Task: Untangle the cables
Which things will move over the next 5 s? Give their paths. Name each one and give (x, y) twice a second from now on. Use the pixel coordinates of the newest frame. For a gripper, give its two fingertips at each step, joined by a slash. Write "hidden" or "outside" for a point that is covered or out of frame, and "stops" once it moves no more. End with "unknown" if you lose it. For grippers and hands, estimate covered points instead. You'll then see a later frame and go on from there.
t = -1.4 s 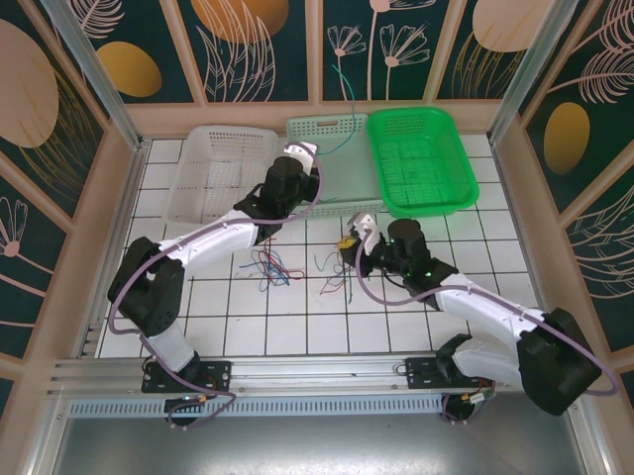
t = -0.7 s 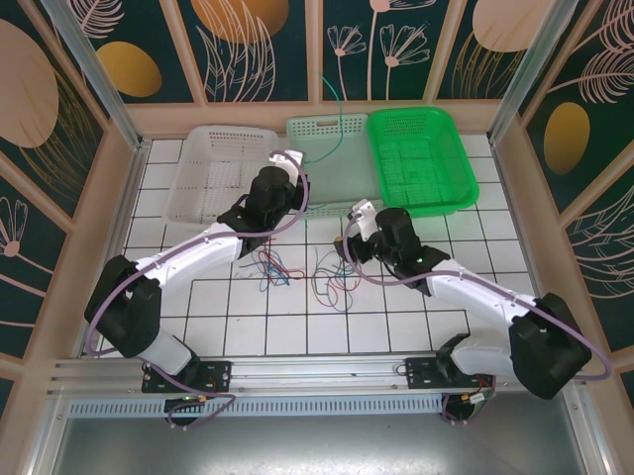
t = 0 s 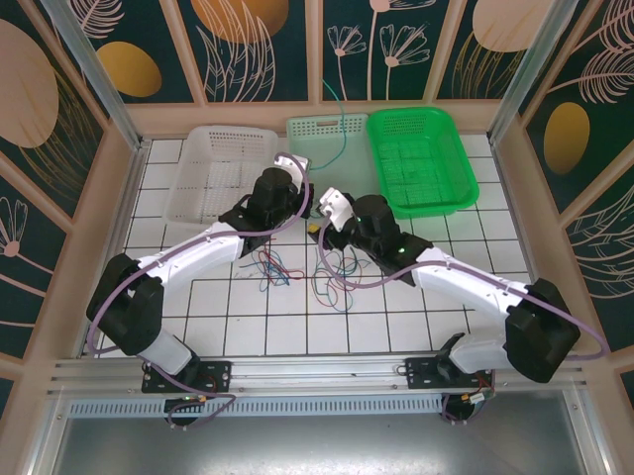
green cable: (326, 160) (313, 155) (301, 150) (288, 144) (266, 136) (243, 152) (238, 166) (239, 173) (240, 179) stops
green cable: (336, 270) (336, 270) (336, 270) (336, 270) (336, 270) (336, 270) (336, 270) (336, 270) (337, 270) (341, 264) (349, 255)
robot's left gripper: (309, 184)/(309, 184) (312, 183)/(313, 183) (304, 174)/(304, 174) (307, 172)/(307, 172) (257, 163)/(257, 163) (236, 186)/(236, 186) (227, 202)/(231, 201) (217, 191)/(237, 188) (228, 180)/(251, 179) (228, 181)/(251, 181) (252, 185)/(273, 189)
robot's right gripper: (312, 225)/(330, 203) (313, 215)/(313, 215) (313, 224)/(314, 224) (313, 226)/(315, 224) (331, 222)/(349, 210) (349, 237)/(367, 228) (358, 238)/(378, 231) (351, 249)/(371, 242) (351, 253)/(364, 250) (351, 256)/(351, 256) (363, 233)/(363, 233)

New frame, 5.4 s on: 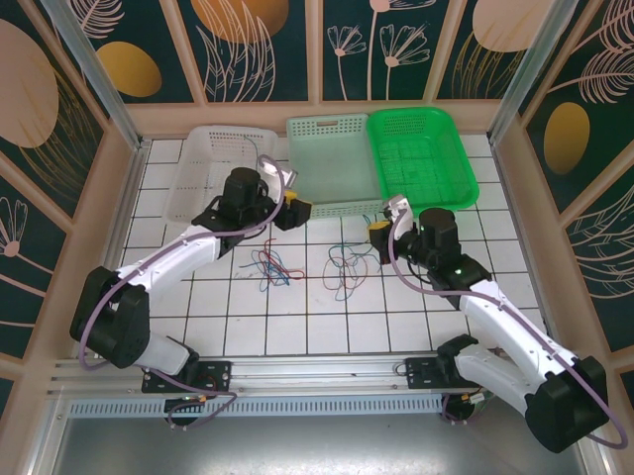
green cable: (356, 247) (359, 242) (361, 236) (366, 229) (371, 224) (372, 224) (371, 228) (371, 228) (369, 226) (360, 218) (341, 207)
blue cable: (347, 271) (349, 268) (352, 265) (351, 260) (350, 256) (349, 253) stops
orange-red cable: (344, 272) (343, 273) (342, 274) (342, 264) (340, 255) (337, 251) stops
robot's left gripper: (296, 197)/(311, 205) (337, 239)/(344, 249) (340, 246)/(346, 254) (339, 242)/(339, 242) (333, 241)/(334, 241) (323, 233)/(325, 234) (304, 222)/(330, 240) (308, 212)/(335, 236) (300, 221)/(323, 247) (311, 210)/(328, 232) (311, 215)/(311, 215)
robot's right gripper: (369, 228)/(369, 228) (370, 227)/(371, 227) (376, 222)/(376, 221) (380, 220)/(380, 220) (389, 216)/(389, 216) (390, 219)/(390, 219) (390, 223)/(390, 223) (390, 223)/(390, 223) (390, 218)/(390, 218) (379, 211)/(379, 211) (370, 194)/(377, 205)

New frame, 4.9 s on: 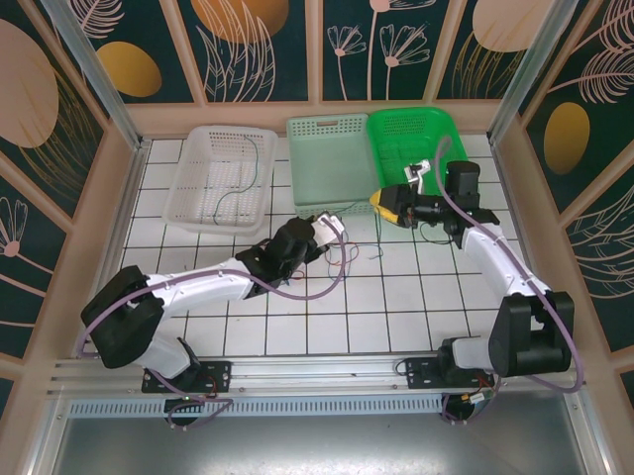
green cable: (355, 213) (288, 183) (235, 162) (232, 178) (230, 183) stops
blue cable: (346, 250) (345, 250) (345, 249) (345, 249) (345, 249) (345, 249) (345, 249) (344, 241) (354, 225) (362, 212) (363, 207)
orange-red cable: (334, 249) (333, 248) (332, 246) (332, 246) (332, 246) (332, 246) (332, 246) (332, 246) (347, 244) (359, 245) (362, 245)
robot's left gripper: (318, 221)/(318, 221) (265, 189)/(266, 189) (222, 182)/(222, 182) (219, 193)/(242, 191) (225, 178)/(260, 178) (233, 206)/(266, 207) (232, 204)/(265, 204) (235, 205)/(267, 206) (257, 204)/(287, 210) (293, 216)/(317, 227) (335, 224)/(354, 240)
robot's right gripper: (371, 200)/(375, 208) (379, 181)/(389, 193) (370, 203)/(384, 212) (366, 222)/(382, 228) (353, 240)/(367, 241) (325, 262)/(338, 259) (328, 264)/(331, 264) (330, 248)/(330, 248) (349, 212)/(349, 212) (366, 190)/(366, 190) (365, 189)/(365, 189)

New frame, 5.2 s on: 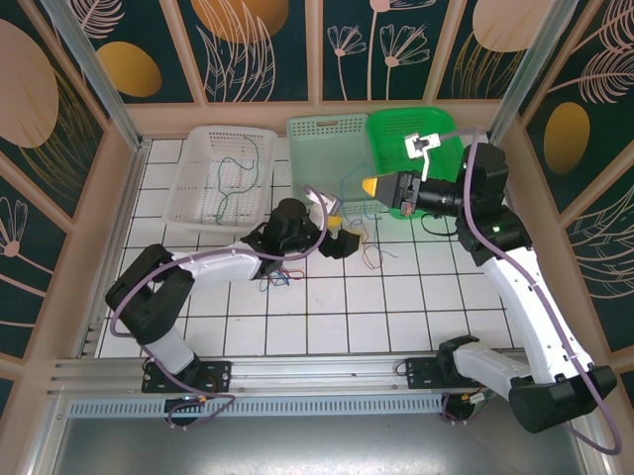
blue cable: (365, 205) (366, 199) (386, 180) (418, 142) (384, 144) (357, 158) (329, 163) (316, 169) stops
orange-red cable: (366, 243) (364, 234) (355, 239) (342, 252) (336, 261) (335, 262) (336, 260) (336, 256) (339, 250) (346, 243) (352, 237)
robot's left gripper: (342, 221)/(361, 236) (358, 212)/(375, 225) (366, 217)/(367, 217) (353, 228)/(354, 228) (343, 241)/(343, 241) (342, 238)/(343, 239) (343, 236)/(345, 236) (343, 232)/(344, 233) (343, 228)/(345, 229) (342, 220)/(344, 221) (335, 219)/(344, 222)
robot's right gripper: (364, 184)/(364, 184) (368, 180)/(368, 180) (380, 164)/(380, 164) (417, 116)/(417, 116) (375, 113)/(375, 113) (346, 130)/(346, 130) (330, 143)/(340, 147) (332, 144)/(349, 148) (361, 207)/(375, 206) (347, 248)/(363, 245) (355, 246)/(373, 246)

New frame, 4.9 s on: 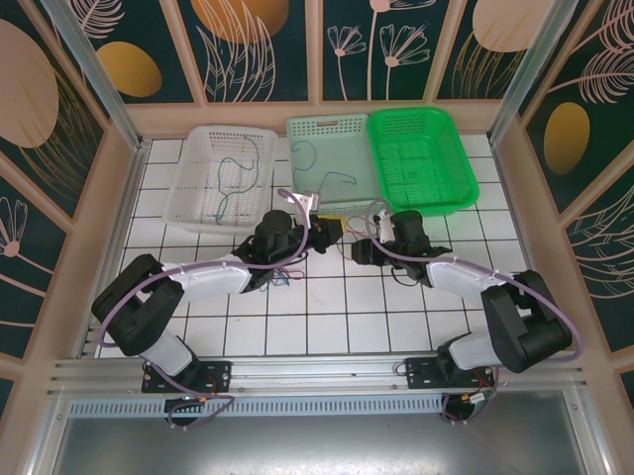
orange-red cable: (352, 237) (351, 241) (350, 243) (348, 243) (358, 236) (371, 232) (367, 200) (365, 194) (364, 189) (375, 182) (394, 174)
robot's left gripper: (340, 219)/(345, 221) (320, 224)/(335, 227) (314, 226)/(331, 229) (307, 225)/(326, 229) (300, 221)/(322, 225) (314, 225)/(334, 232) (334, 230)/(351, 242) (332, 225)/(350, 237) (337, 210)/(354, 224) (352, 209)/(356, 214) (338, 222)/(339, 222)
robot's right gripper: (353, 249)/(371, 248) (354, 245)/(370, 245) (353, 247)/(363, 246) (357, 247)/(357, 247) (369, 233)/(369, 233) (385, 223)/(385, 223) (386, 194)/(386, 194) (388, 176)/(388, 176) (383, 175)/(383, 175) (379, 172)/(380, 172) (420, 152)/(420, 152)

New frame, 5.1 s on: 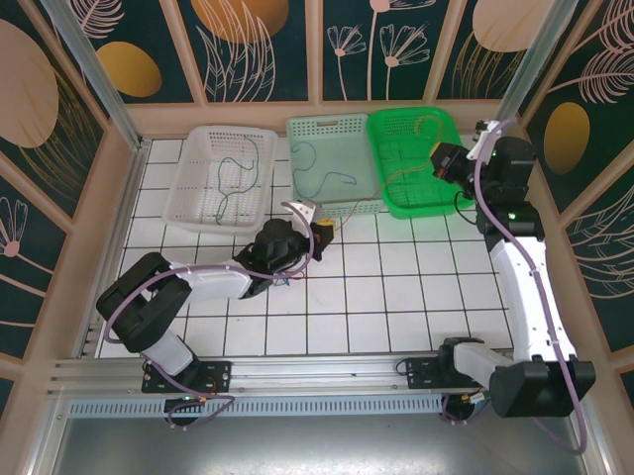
orange-red cable: (398, 172) (421, 157) (433, 128) (423, 134) (407, 157) (404, 163) stops
red cable: (280, 265) (280, 265) (280, 265) (280, 265) (280, 265) (280, 265) (280, 265) (280, 265) (283, 262) (291, 251) (298, 246)
robot's left gripper: (334, 223)/(335, 224) (328, 212)/(337, 217) (316, 206)/(335, 214) (298, 211)/(321, 218) (289, 218)/(314, 224) (268, 224)/(298, 226) (238, 234)/(269, 225) (241, 241)/(270, 231) (243, 243)/(271, 232) (246, 244)/(275, 234) (255, 238)/(282, 229)
robot's right gripper: (434, 147)/(435, 147) (441, 145)/(441, 145) (466, 87)/(466, 87) (440, 144)/(440, 144) (416, 161)/(432, 167) (404, 147)/(422, 151) (326, 239)/(342, 229) (301, 267)/(314, 255) (297, 279)/(303, 273) (303, 265)/(304, 265) (314, 262)/(314, 262)

